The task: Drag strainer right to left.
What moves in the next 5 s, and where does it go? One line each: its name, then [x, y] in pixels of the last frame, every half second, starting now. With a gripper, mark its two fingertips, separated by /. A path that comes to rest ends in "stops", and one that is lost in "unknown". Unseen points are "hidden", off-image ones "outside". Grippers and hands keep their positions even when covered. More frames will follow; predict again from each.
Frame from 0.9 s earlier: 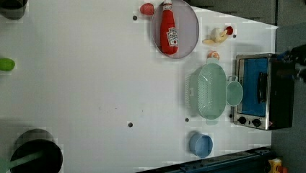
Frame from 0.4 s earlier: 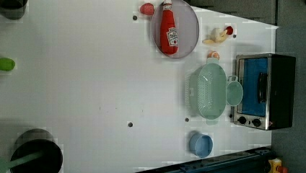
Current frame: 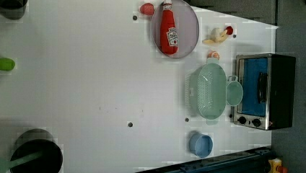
green oval strainer: [207, 91] [207, 91] [206, 91] [206, 91] [201, 92] [189, 96] [171, 95] [156, 95] [150, 98] [139, 100] [121, 101]
black robot gripper: outside [204, 93]/[212, 111] [202, 91]/[208, 110] [199, 87]/[202, 108] [191, 86]/[192, 108] [174, 89]/[174, 110] [157, 85]/[158, 108] [135, 88]/[138, 110] [133, 89]/[135, 113] [121, 89]/[122, 113] [100, 91]/[102, 116]

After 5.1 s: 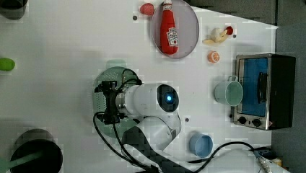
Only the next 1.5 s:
black robot gripper: [95, 91]/[97, 116] [100, 98]/[107, 121] [149, 73]/[160, 97] [269, 41]/[274, 69]

